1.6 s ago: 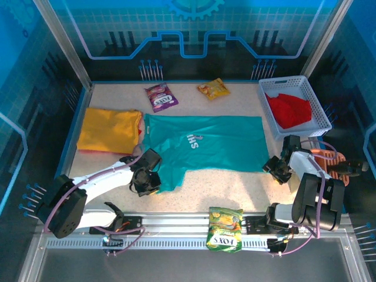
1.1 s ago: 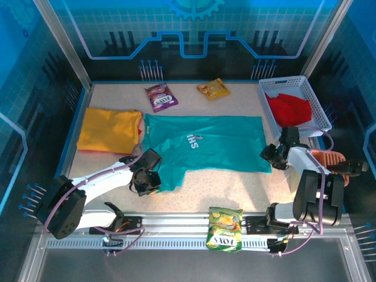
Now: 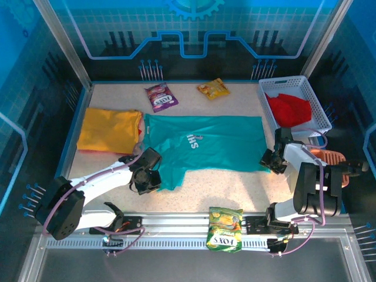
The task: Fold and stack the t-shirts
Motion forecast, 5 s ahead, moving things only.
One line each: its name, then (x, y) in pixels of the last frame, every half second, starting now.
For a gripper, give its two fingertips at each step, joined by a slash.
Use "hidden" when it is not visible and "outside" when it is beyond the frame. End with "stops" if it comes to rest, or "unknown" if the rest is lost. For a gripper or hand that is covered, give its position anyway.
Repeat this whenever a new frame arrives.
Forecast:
teal t-shirt: (203, 146) (203, 144) (203, 142) (203, 136) stops
robot's left gripper: (156, 189)/(156, 189) (158, 180)/(159, 180) (155, 158)/(155, 158) (155, 132)/(155, 132) (155, 118)/(155, 118) (156, 116)/(157, 116) (146, 118)/(154, 116) (165, 139)/(172, 136) (162, 142)/(169, 140) (151, 146)/(158, 144) (149, 153)/(156, 150)
robot's right gripper: (264, 165)/(271, 169) (267, 159)/(267, 159) (267, 151)/(267, 151) (267, 144)/(267, 144) (267, 142)/(267, 142) (266, 141)/(266, 141) (260, 134)/(270, 146) (250, 132)/(263, 144) (245, 126)/(257, 138) (245, 122)/(257, 134) (246, 119)/(261, 129)

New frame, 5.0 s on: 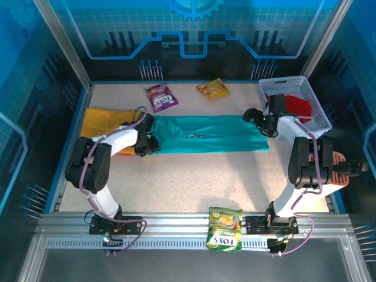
teal t-shirt: (204, 134) (203, 134) (203, 135) (203, 135) (199, 142) (195, 154) (196, 154) (196, 153) (196, 153) (196, 150) (197, 146)
robot's left gripper: (148, 153)/(156, 150) (144, 147)/(151, 144) (160, 139)/(167, 137) (170, 135)/(176, 134) (190, 127)/(196, 126) (202, 126)/(208, 126) (189, 113)/(197, 112) (172, 128)/(184, 126) (154, 150)/(170, 147) (153, 162)/(168, 158) (157, 171)/(172, 168)
robot's right gripper: (246, 119)/(261, 129) (242, 119)/(257, 127) (240, 128)/(249, 132) (234, 139)/(240, 140) (211, 164)/(218, 165) (178, 180)/(185, 181) (193, 164)/(210, 165) (203, 135)/(223, 136) (199, 130)/(214, 130) (194, 119)/(207, 119) (192, 113)/(210, 113)

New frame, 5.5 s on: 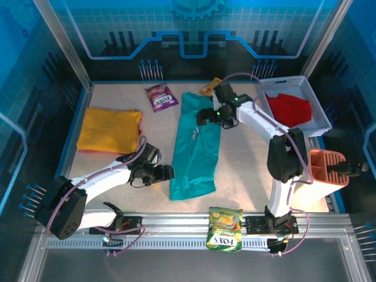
teal t-shirt: (197, 146) (197, 146) (197, 146) (197, 146) (201, 149) (201, 149) (201, 149) (204, 150) stops
robot's left gripper: (159, 181)/(172, 177) (162, 187)/(172, 184) (163, 194)/(172, 191) (163, 194)/(172, 192) (165, 195)/(173, 193) (172, 195)/(183, 192) (174, 195)/(184, 193) (192, 197)/(192, 197) (190, 198)/(191, 198) (185, 201)/(191, 199) (186, 203)/(189, 203)
robot's right gripper: (200, 123)/(219, 123) (212, 170)/(221, 170) (211, 187)/(218, 187) (215, 191)/(215, 191) (220, 193)/(230, 196) (223, 195)/(228, 197) (224, 196)/(224, 196) (226, 196)/(226, 196) (232, 198)/(232, 198) (229, 195)/(236, 199) (228, 196)/(231, 197)

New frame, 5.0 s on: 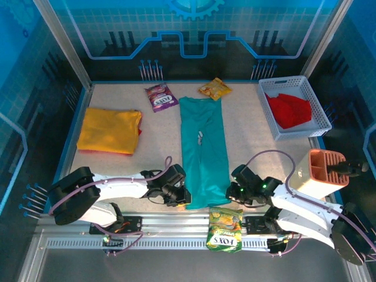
teal t-shirt: (204, 153) (204, 146) (203, 140) (203, 134) stops
robot's left gripper: (186, 203)/(190, 202) (186, 197)/(186, 197) (185, 160)/(185, 160) (183, 142)/(183, 141) (185, 133)/(186, 133) (181, 132)/(188, 128) (177, 133)/(184, 129) (191, 155)/(198, 152) (185, 161)/(190, 159) (177, 165)/(184, 163) (181, 163)/(187, 161)
robot's right gripper: (228, 196)/(231, 197) (228, 188)/(228, 188) (225, 162)/(225, 162) (220, 135)/(220, 135) (220, 130)/(220, 130) (214, 125)/(222, 131) (212, 123)/(224, 131) (206, 145)/(217, 152) (209, 150)/(219, 157) (219, 153)/(230, 158) (220, 158)/(229, 161)

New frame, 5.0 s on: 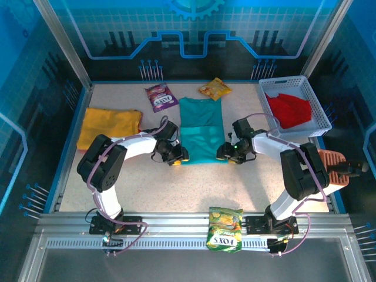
teal t-shirt: (203, 132) (203, 132) (203, 132) (203, 132) (203, 132) (203, 132) (202, 132) (199, 135) (196, 150) (196, 157) (195, 151)
robot's left gripper: (181, 163)/(187, 160) (182, 162)/(187, 160) (181, 163)/(188, 161) (183, 164)/(187, 162) (184, 163)/(186, 162) (185, 163)/(186, 162) (186, 162)/(186, 162) (182, 164)/(182, 164) (177, 184)/(177, 184) (177, 189)/(178, 189) (180, 174)/(180, 174)
robot's right gripper: (219, 158)/(228, 161) (217, 158)/(226, 161) (218, 160)/(228, 162) (220, 160)/(230, 162) (219, 160)/(228, 162) (221, 162)/(229, 164) (224, 162)/(224, 162) (223, 161)/(223, 161) (224, 178)/(224, 178) (226, 180)/(226, 180) (227, 164)/(227, 164)

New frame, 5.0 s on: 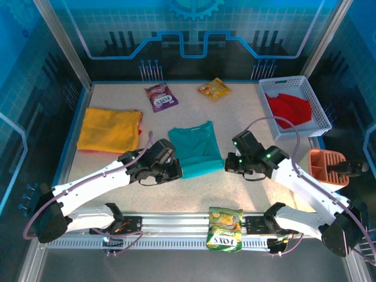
teal t-shirt: (195, 151) (196, 146) (197, 143) (197, 142) (195, 136) (193, 133) (191, 130) (189, 127) stops
robot's left gripper: (180, 175)/(180, 175) (179, 158)/(180, 158) (178, 146)/(178, 146) (176, 140)/(177, 139) (175, 132)/(175, 132) (173, 128)/(173, 128) (169, 126)/(170, 126) (166, 123)/(167, 123) (156, 114)/(166, 110) (162, 129)/(172, 123) (184, 126)/(191, 119)
robot's right gripper: (228, 166)/(228, 166) (225, 149)/(225, 149) (220, 134)/(220, 134) (215, 126)/(215, 126) (209, 118)/(209, 118) (205, 113)/(205, 113) (199, 111)/(199, 111) (195, 108)/(195, 108) (190, 107)/(201, 110) (197, 116)/(209, 120) (188, 110)/(196, 119)

